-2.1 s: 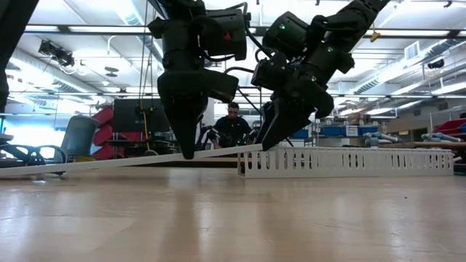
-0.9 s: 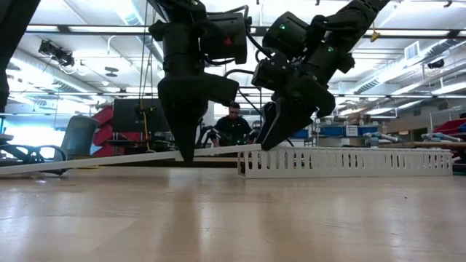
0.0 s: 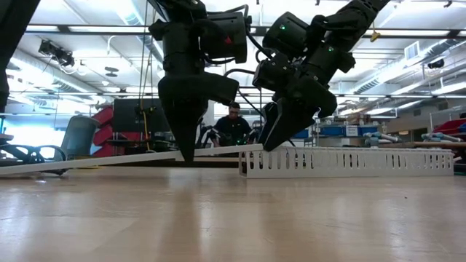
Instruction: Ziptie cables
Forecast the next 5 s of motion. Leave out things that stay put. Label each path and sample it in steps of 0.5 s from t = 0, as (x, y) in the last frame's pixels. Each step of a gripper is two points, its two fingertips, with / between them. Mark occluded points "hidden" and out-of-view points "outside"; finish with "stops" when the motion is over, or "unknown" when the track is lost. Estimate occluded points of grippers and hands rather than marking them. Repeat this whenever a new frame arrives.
black zip tie: (267, 117) (269, 116) (275, 112) (281, 107) (287, 103) (279, 112) (278, 115) (277, 112) (275, 108) (272, 109) (268, 113)
robot's left gripper: (189, 160)/(189, 160) (188, 160)/(187, 160) (186, 160)/(186, 160) (186, 159)/(186, 160) (186, 159)/(186, 160) (187, 159)/(187, 160) (190, 159)/(190, 160) (191, 159)/(192, 160) (198, 158)/(200, 159) stops
robot's right gripper: (266, 149)/(258, 150) (269, 146)/(261, 147) (272, 148)/(263, 148) (284, 144)/(275, 144) (297, 148)/(287, 149) (284, 140)/(274, 142) (284, 146)/(274, 147) (283, 146)/(273, 146) (281, 144)/(272, 145) (279, 144)/(271, 144) (276, 156)/(267, 156)

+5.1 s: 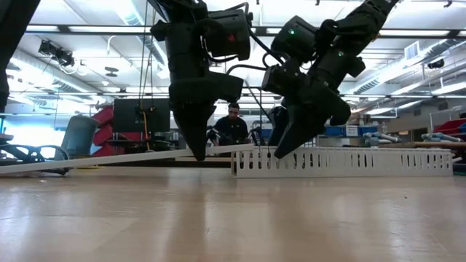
black zip tie: (267, 114) (270, 108) (273, 103) (273, 103) (273, 103) (273, 103) (273, 103) (274, 102) (275, 100) stops
robot's left gripper: (198, 158)/(200, 159) (198, 158)/(200, 159) (198, 158)/(200, 159) (198, 158)/(200, 159) (200, 158)/(202, 158) (201, 158)/(204, 158) (203, 157)/(206, 158) (212, 155)/(216, 155) (216, 144)/(220, 142) (210, 112)/(214, 111) (191, 99)/(198, 96)
robot's right gripper: (276, 157)/(267, 156) (271, 136)/(263, 138) (310, 132)/(301, 137) (368, 126)/(362, 133) (339, 83)/(330, 95) (324, 115)/(317, 121) (296, 131)/(287, 134) (285, 132)/(278, 135) stops

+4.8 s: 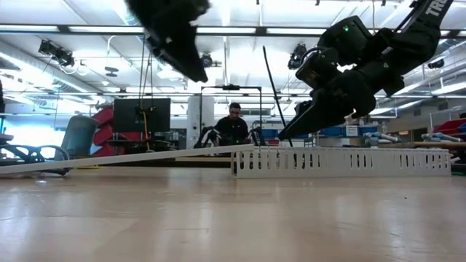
black zip tie: (277, 98) (277, 97) (277, 97) (273, 103) (267, 115) stops
robot's left gripper: (199, 82)/(206, 81) (199, 106)/(200, 106) (207, 98)/(207, 98) (209, 111)/(209, 111) (211, 115)/(211, 115) (209, 119)/(209, 119) (211, 135)/(211, 135) (214, 137)/(214, 137) (215, 142)/(215, 142) (225, 141)/(225, 141) (237, 144)/(237, 144)
robot's right gripper: (287, 133)/(279, 136) (281, 125)/(275, 130) (275, 120)/(270, 125) (274, 131)/(265, 133) (265, 149)/(256, 149) stops

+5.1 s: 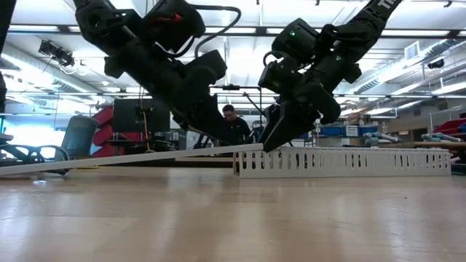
black zip tie: (266, 116) (266, 116) (271, 116) (277, 116) (276, 116) (273, 117) (269, 116) stops
robot's left gripper: (237, 144)/(237, 144) (238, 144)/(238, 144) (238, 144)/(238, 144) (238, 144)/(238, 144) (238, 144)/(238, 144) (238, 144)/(238, 144) (239, 143)/(239, 143) (244, 137)/(244, 137) (240, 144)/(240, 144) (253, 147)/(253, 147) (252, 148)/(252, 148)
robot's right gripper: (264, 150)/(258, 150) (264, 149)/(257, 150) (264, 149)/(255, 149) (270, 138)/(261, 138) (277, 145)/(267, 146) (273, 151)/(263, 150) (271, 151)/(262, 151) stops

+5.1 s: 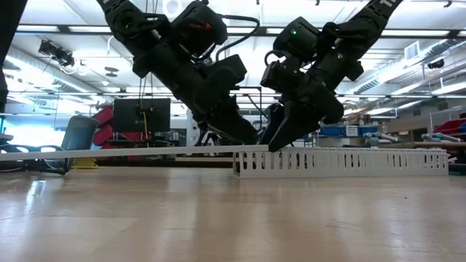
black zip tie: (269, 119) (274, 119) (278, 118) (278, 119) (276, 118) (276, 118) (276, 116) (281, 112) (283, 107) (280, 110) (274, 111)
robot's left gripper: (252, 148)/(252, 148) (252, 148)/(252, 148) (252, 148)/(252, 148) (254, 147)/(254, 147) (255, 145)/(255, 145) (263, 148)/(263, 148) stops
robot's right gripper: (268, 149)/(259, 149) (280, 147)/(270, 147) (280, 149)/(270, 149) (278, 150)/(271, 150) (277, 150)/(269, 149) (276, 149)/(268, 149) (275, 147)/(266, 146) (279, 142)/(271, 142) (287, 142)/(277, 143) (286, 153)/(276, 154) (285, 151)/(275, 151)

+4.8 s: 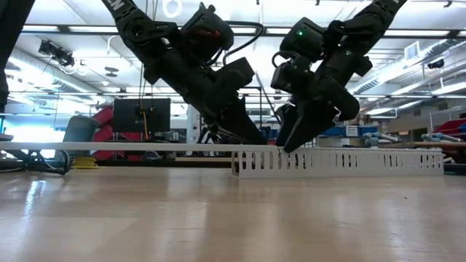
black zip tie: (275, 111) (273, 110) (275, 106) (275, 104) (282, 107) (280, 114) (278, 113) (276, 109) (273, 111) (279, 101) (273, 108)
robot's left gripper: (262, 149)/(262, 149) (262, 149)/(262, 149) (262, 150)/(262, 150) (262, 150)/(262, 150) (262, 149)/(262, 149) (262, 149)/(262, 149) (267, 149)/(267, 149) (272, 148)/(272, 148) stops
robot's right gripper: (285, 151)/(276, 151) (282, 150)/(273, 149) (282, 149)/(272, 148) (281, 145)/(271, 144) (283, 148)/(271, 146) (285, 150)/(274, 148) (285, 149)/(275, 148) (284, 149)/(275, 148) (279, 148)/(270, 145) (283, 126)/(274, 126) (288, 147)/(278, 146)

